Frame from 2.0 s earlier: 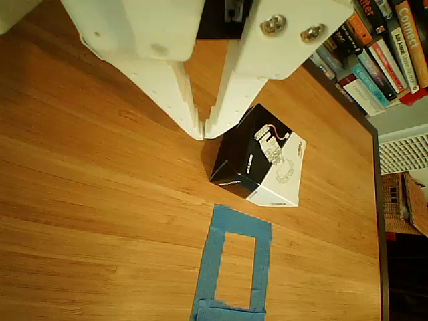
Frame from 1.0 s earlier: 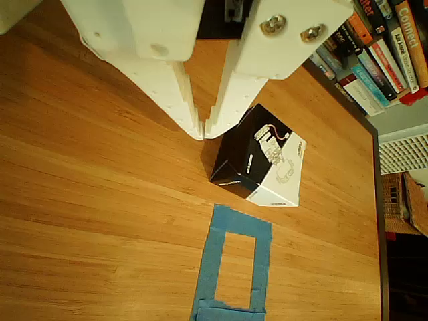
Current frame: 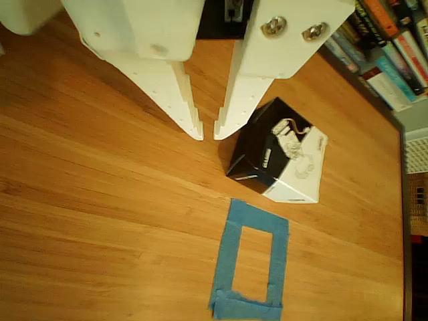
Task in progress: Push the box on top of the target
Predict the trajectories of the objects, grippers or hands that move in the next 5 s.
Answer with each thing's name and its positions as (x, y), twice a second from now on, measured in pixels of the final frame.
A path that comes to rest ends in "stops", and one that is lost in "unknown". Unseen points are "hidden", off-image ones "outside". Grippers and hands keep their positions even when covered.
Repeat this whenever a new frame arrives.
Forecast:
black and white servo box: (278, 154) (248, 172) (218, 189) (204, 229) (191, 217) (184, 196) (192, 189) (186, 185) (190, 186) (188, 185) (183, 194)

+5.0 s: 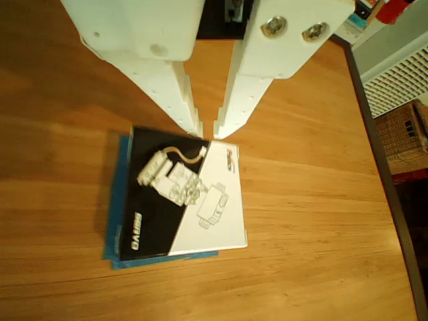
black and white servo box: (183, 194) (227, 243) (239, 272) (245, 274) (243, 267) (235, 252) (242, 266) (249, 280) (234, 263) (225, 284) (227, 289)

